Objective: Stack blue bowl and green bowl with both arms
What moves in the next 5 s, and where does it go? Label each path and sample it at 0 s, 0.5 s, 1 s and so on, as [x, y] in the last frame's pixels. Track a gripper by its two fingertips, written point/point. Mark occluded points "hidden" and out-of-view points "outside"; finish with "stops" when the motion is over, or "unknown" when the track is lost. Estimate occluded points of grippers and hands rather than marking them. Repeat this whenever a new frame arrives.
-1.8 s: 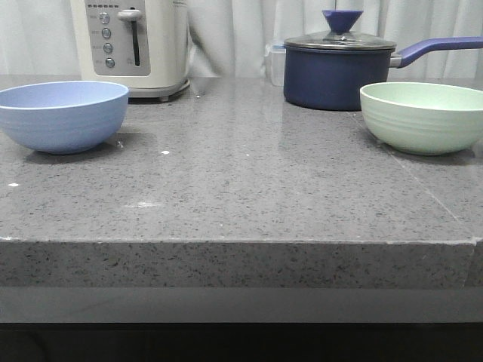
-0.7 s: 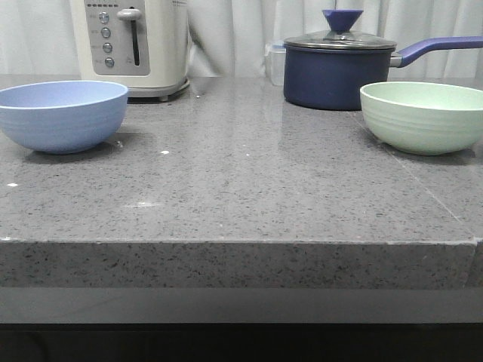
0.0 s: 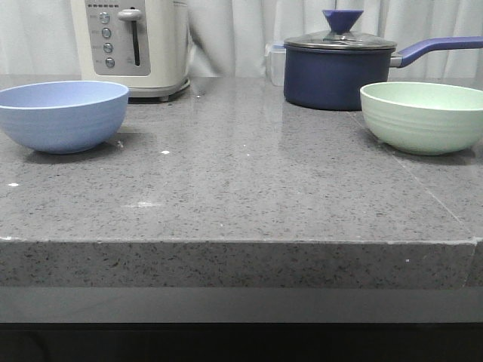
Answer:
green bowl: [427, 118] [427, 118] [427, 118] [427, 118] [427, 118] [431, 116] [436, 112] [356, 99] [273, 85] [269, 110] [267, 116]
right gripper: outside outside outside outside [474, 86]/[481, 90] [476, 93]/[481, 97] [480, 104]/[481, 106] [400, 91]/[407, 93] [318, 79]/[329, 80] [313, 97]/[324, 97] [356, 53]/[367, 53]

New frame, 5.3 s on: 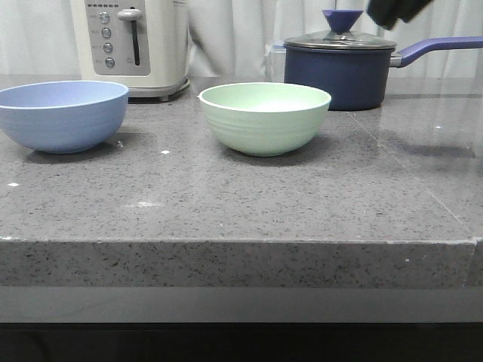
blue bowl: [61, 117] [61, 117] [61, 117] [61, 117] [61, 117] [61, 117] [61, 117] [61, 117] [68, 105] [85, 76] [190, 45]
left gripper: outside outside outside outside outside outside outside outside [28, 94]/[13, 97] [47, 63]/[33, 67] [151, 33]/[139, 37]
right gripper: [382, 27]/[392, 26] [424, 102]/[435, 108] [362, 125]/[373, 132] [354, 124]/[364, 131] [348, 132]/[359, 139] [345, 146]/[357, 153] stops

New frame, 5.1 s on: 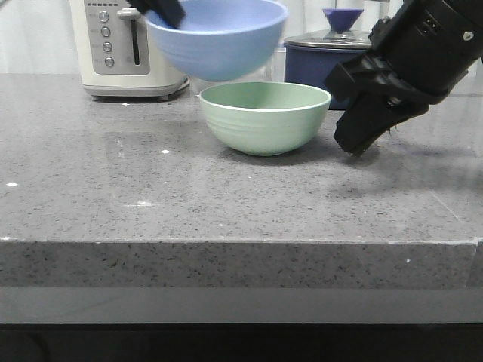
blue bowl: [217, 38] [238, 65] [260, 91] [264, 97] stops
left gripper: [177, 26]/[165, 31] [208, 43]/[185, 45] [239, 59]/[204, 58] outside outside outside outside outside outside outside outside
right gripper: [345, 149]/[356, 156] [345, 149]/[356, 156] [345, 149]/[356, 156] [345, 150]/[356, 157] [346, 151]/[357, 157] [378, 101]/[390, 108] [420, 36]/[432, 43] outside outside outside outside

